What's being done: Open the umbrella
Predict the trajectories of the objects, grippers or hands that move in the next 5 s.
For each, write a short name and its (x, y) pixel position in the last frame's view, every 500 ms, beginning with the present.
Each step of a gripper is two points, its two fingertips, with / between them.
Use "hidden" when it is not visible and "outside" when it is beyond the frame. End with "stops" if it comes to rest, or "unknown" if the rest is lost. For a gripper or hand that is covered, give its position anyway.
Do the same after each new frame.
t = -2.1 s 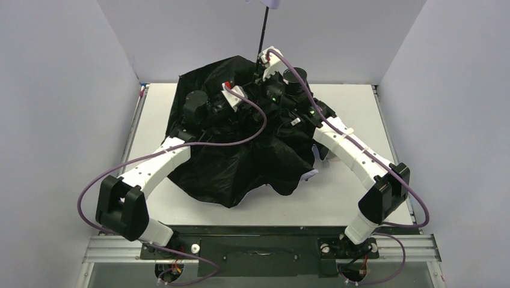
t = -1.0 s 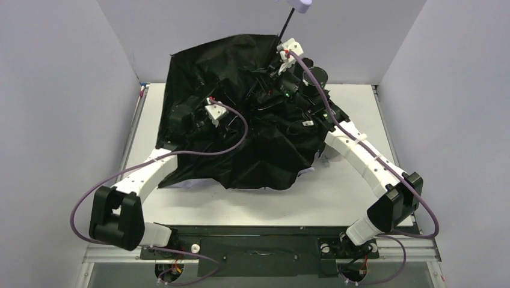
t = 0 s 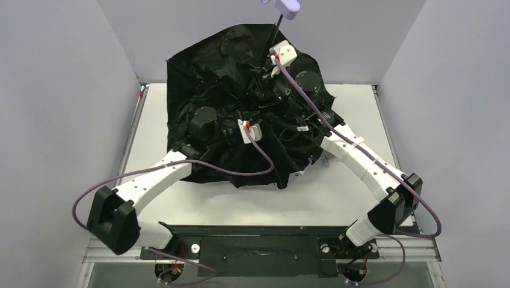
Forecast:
lavender umbrella with black lining: (245, 107) (244, 113) (242, 116) (241, 117) (243, 118) (244, 119) (242, 122) (238, 128) (233, 128) (228, 131) (228, 134)
robot's left gripper: (260, 112)/(261, 118) (263, 136)/(263, 155) (243, 102)/(251, 115) (242, 84)/(250, 93) (235, 112)/(246, 131) (190, 127)/(202, 142) (219, 86)/(230, 103) (248, 87)/(255, 98) (252, 90)/(256, 96) (247, 100)/(251, 106) (248, 93)/(254, 102)
robot's right gripper: (251, 70)/(253, 68) (249, 68)/(252, 66) (248, 66)/(250, 64) (244, 70)/(246, 68) (253, 67)/(256, 66) (263, 66)/(266, 65) (253, 70)/(256, 69) (248, 73)/(250, 72) stops

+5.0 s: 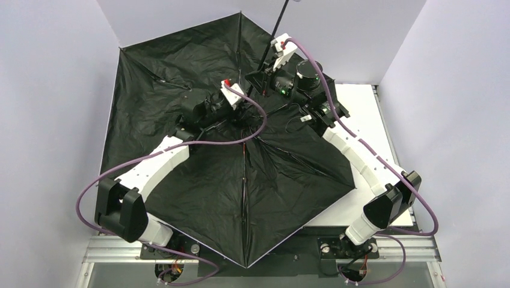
lavender umbrella with black lining: (228, 134) (231, 137) (234, 137) (233, 135) (226, 133) (198, 126) (158, 97) (149, 76) (171, 84) stops
robot's left gripper: (248, 93)/(255, 102) (250, 96)/(253, 101) (251, 104)/(253, 108) (252, 105)/(254, 109) (247, 109)/(248, 113) (232, 111)/(234, 113) (217, 88)/(218, 91) (213, 79)/(213, 81) (211, 77)/(210, 78) (210, 76)/(209, 78) (204, 75)/(204, 77)
robot's right gripper: (246, 76)/(248, 74) (244, 79)/(246, 78) (245, 82)/(247, 80) (247, 81)/(249, 79) (245, 86)/(247, 85) (262, 104)/(277, 90) (322, 94)/(345, 88) (290, 95)/(306, 86) (264, 161)/(269, 149) (265, 173)/(266, 168) (269, 181)/(269, 180)

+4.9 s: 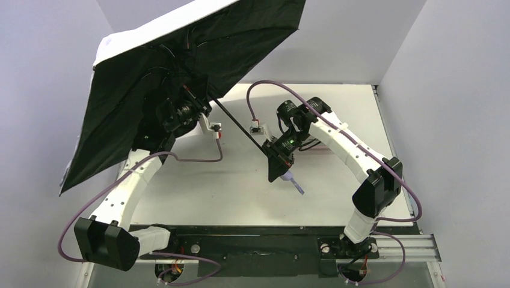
lavender umbrella with black lining: (171, 84) (173, 82) (174, 79) (175, 76) (175, 71) (172, 71) (174, 77) (190, 83) (244, 70) (274, 67) (276, 104)
robot's left gripper: (206, 75)/(205, 76) (205, 75)/(204, 77) (200, 65)/(199, 67) (195, 59)/(195, 61) (196, 50)/(196, 52) (194, 49)/(194, 51) (199, 61)/(199, 63) (215, 71)/(215, 73) (219, 77)/(220, 93) (204, 94)/(217, 116) (197, 143)/(214, 163)
robot's right gripper: (270, 181)/(270, 181) (270, 177)/(270, 176) (273, 170)/(273, 168) (271, 160)/(272, 159) (269, 154)/(270, 152) (269, 151)/(270, 149) (271, 168)/(272, 163) (252, 159)/(253, 157) (260, 146)/(261, 146) (267, 137)/(268, 137) (270, 145)/(276, 143)

